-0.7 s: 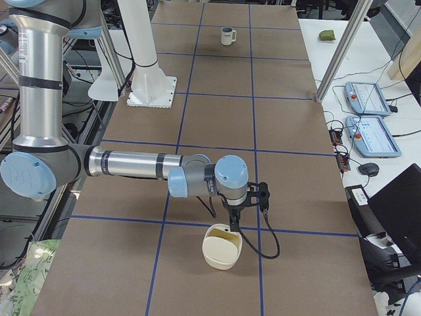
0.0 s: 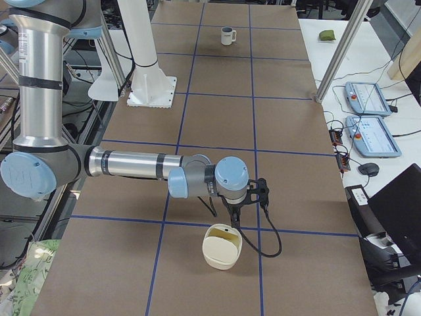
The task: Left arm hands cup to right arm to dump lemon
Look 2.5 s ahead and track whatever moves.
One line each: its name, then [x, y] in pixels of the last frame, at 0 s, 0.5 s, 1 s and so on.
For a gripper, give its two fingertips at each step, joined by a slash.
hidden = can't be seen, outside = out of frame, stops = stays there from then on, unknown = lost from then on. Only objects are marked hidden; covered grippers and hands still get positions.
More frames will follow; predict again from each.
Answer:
robot's right gripper: [234, 197]/[236, 221] [232, 199]/[233, 223] [228, 207]/[228, 231] [228, 207]/[227, 231] stops

